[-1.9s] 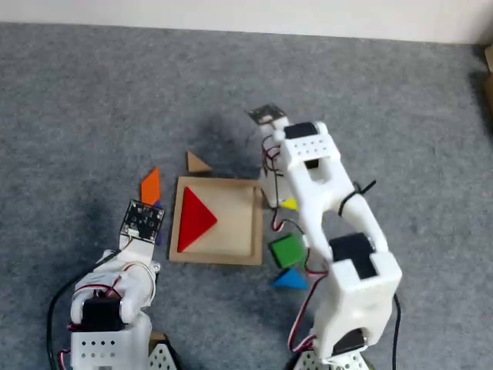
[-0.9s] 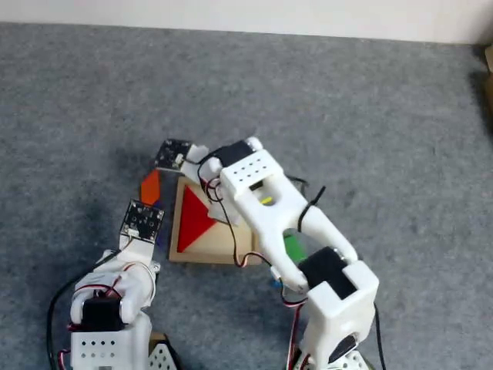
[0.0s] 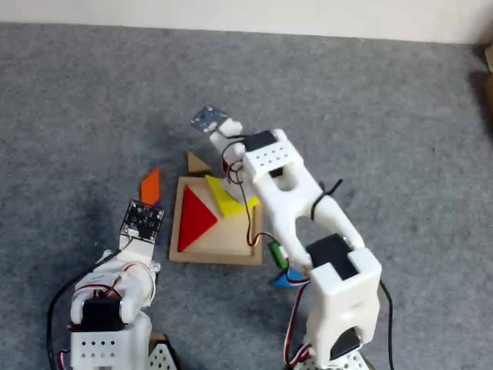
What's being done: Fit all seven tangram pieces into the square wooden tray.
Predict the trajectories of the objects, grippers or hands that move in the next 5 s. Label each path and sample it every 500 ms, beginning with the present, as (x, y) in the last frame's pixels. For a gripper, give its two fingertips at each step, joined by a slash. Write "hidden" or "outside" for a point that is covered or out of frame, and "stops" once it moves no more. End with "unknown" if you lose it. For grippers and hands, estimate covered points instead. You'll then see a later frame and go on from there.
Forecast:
large yellow triangle: (232, 197) (232, 199) (231, 202) (231, 202) (231, 202) (231, 202) (231, 202) (230, 201) (228, 200) (222, 199) (220, 198)
green square: (287, 251) (287, 251) (287, 251) (287, 251) hidden hidden hidden hidden (244, 230) (241, 231) (240, 232)
right gripper: (233, 200)/(260, 183) (241, 208)/(269, 190) (248, 215)/(279, 197) (267, 257)/(299, 241) (270, 264)/(301, 247) (274, 257)/(302, 243) (251, 250)/(278, 234) (234, 236)/(261, 218) (232, 220)/(259, 202) (224, 220)/(249, 201) (239, 226)/(266, 207)

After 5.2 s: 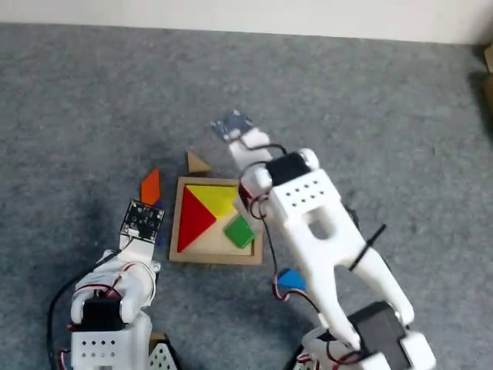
green square: (240, 232) (240, 232) hidden hidden (241, 233) hidden hidden hidden (236, 235) (223, 236) (218, 237)
small light blue triangle: (290, 280) hidden hidden hidden hidden hidden hidden hidden (212, 244) (202, 246) (197, 247)
right gripper: (251, 230)/(280, 212) (270, 284)/(300, 267) (275, 293)/(301, 272) (277, 290)/(298, 273) (275, 280)/(296, 264) (244, 268)/(263, 252) (213, 257)/(231, 240) (222, 246)/(239, 230) (234, 248)/(251, 232) (215, 247)/(232, 232) (213, 224)/(232, 211)

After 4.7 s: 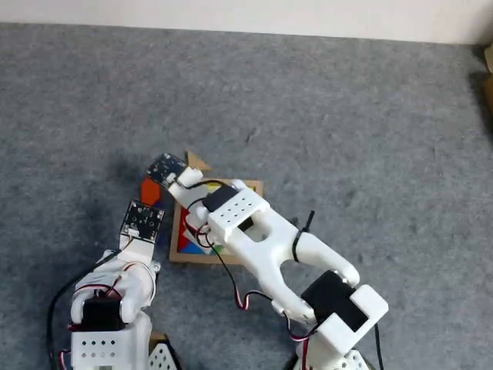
orange parallelogram: (150, 190) (150, 190) (150, 190) (150, 190) (150, 190) (150, 190) (150, 190) (150, 190) (148, 191) (132, 204) (100, 231)
dark purple triangle: (151, 223) (151, 223) (151, 223) (151, 223) (151, 223) (151, 223) (151, 223) (151, 223) (151, 223) (150, 226) (149, 235)
left gripper: (137, 248)/(143, 250) (137, 248)/(143, 250) (137, 248)/(143, 250) (137, 248)/(143, 250) (134, 247)/(140, 249) (118, 244)/(125, 246) (116, 226)/(146, 233) (120, 204)/(163, 211) (128, 186)/(163, 189) (120, 192)/(146, 197) (95, 208)/(125, 216)
right gripper: (206, 247)/(223, 231) (218, 210)/(237, 197) (222, 179)/(242, 169) (271, 170)/(292, 164) (322, 197)/(343, 195) (321, 252)/(343, 251) (327, 264)/(346, 264) (332, 267)/(350, 268) (338, 260)/(355, 262) stops

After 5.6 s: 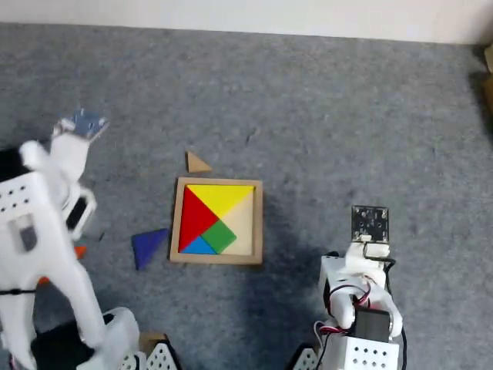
orange parallelogram: (62, 264) (62, 264) (65, 264) (70, 263) (96, 250) (154, 225) (217, 210) (235, 207) (245, 212) stops
left gripper: (65, 227)/(99, 239) (55, 257)/(92, 271) (56, 257)/(87, 271) (59, 256)/(84, 272) (85, 242)/(104, 258) (143, 216)/(163, 229) (210, 203)/(231, 215) (227, 203)/(246, 215) (233, 207)/(267, 218) (232, 210)/(261, 222) (236, 211)/(266, 222)

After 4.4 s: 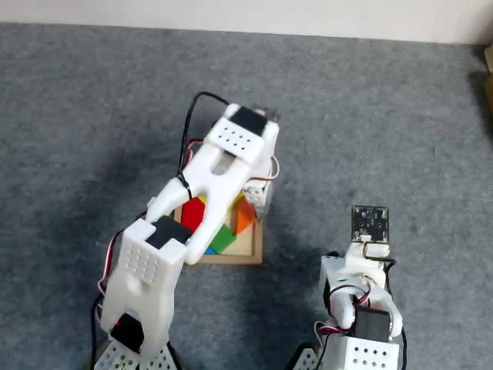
left gripper: (231, 210)/(260, 222) (236, 212)/(266, 224) (217, 193)/(247, 200) (184, 163)/(213, 166) (186, 167)/(216, 170) (186, 166)/(218, 169) (186, 166)/(219, 170) (186, 167)/(220, 171) (187, 168)/(222, 172) stops

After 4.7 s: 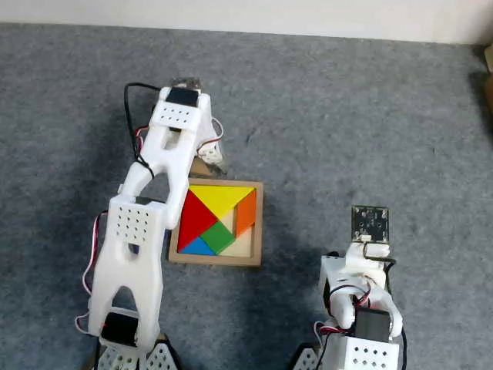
small tan triangle: (199, 167) (200, 165) (201, 163) (202, 160) (202, 162) (202, 163) (203, 164) (206, 164) (208, 165) (217, 185) (225, 206)
left gripper: (190, 169)/(227, 173) (190, 165)/(225, 170) (191, 162)/(224, 166) (191, 159)/(222, 163) (192, 159)/(221, 166) (193, 158)/(219, 169) (195, 159)/(218, 170) (197, 160)/(218, 171) (200, 162)/(217, 171) (208, 182)/(231, 193) (217, 202)/(246, 216)

